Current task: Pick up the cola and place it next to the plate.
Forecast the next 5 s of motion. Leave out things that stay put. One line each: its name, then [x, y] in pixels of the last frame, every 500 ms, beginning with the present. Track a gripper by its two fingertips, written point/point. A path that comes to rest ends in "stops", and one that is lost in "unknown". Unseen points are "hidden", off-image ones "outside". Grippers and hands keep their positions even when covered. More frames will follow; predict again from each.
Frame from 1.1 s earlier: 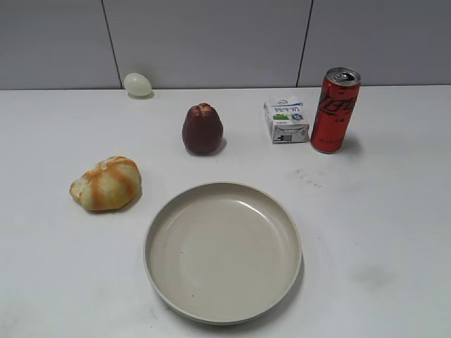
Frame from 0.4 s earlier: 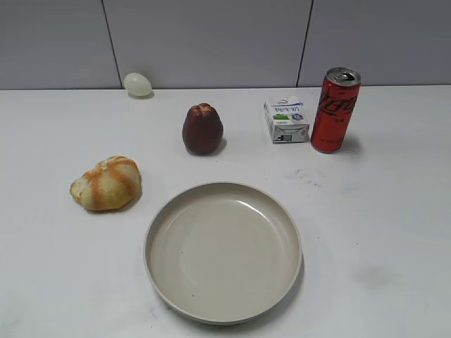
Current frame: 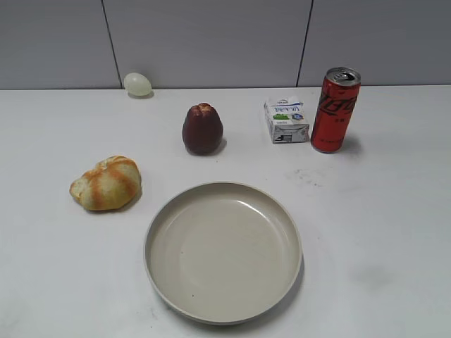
red cola can: [335, 110] [335, 110] [335, 110] [335, 110] [335, 110] [339, 101] [364, 66] [373, 70] [353, 146] [340, 197] [338, 202]
robot's right gripper: outside [420, 54]/outside [347, 43]/[392, 42] [331, 72]/[371, 67] [320, 91]/[358, 88] [326, 83]/[357, 80] [356, 28]/[393, 25] [356, 28]/[399, 21] [332, 146]/[371, 138] [323, 185]/[359, 177] [311, 160]/[354, 152]

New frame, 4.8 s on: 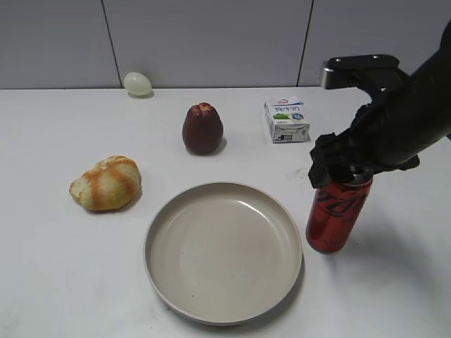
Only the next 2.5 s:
robot's right gripper: [316, 184]/[358, 174] [364, 87]/[412, 86] outside outside outside outside

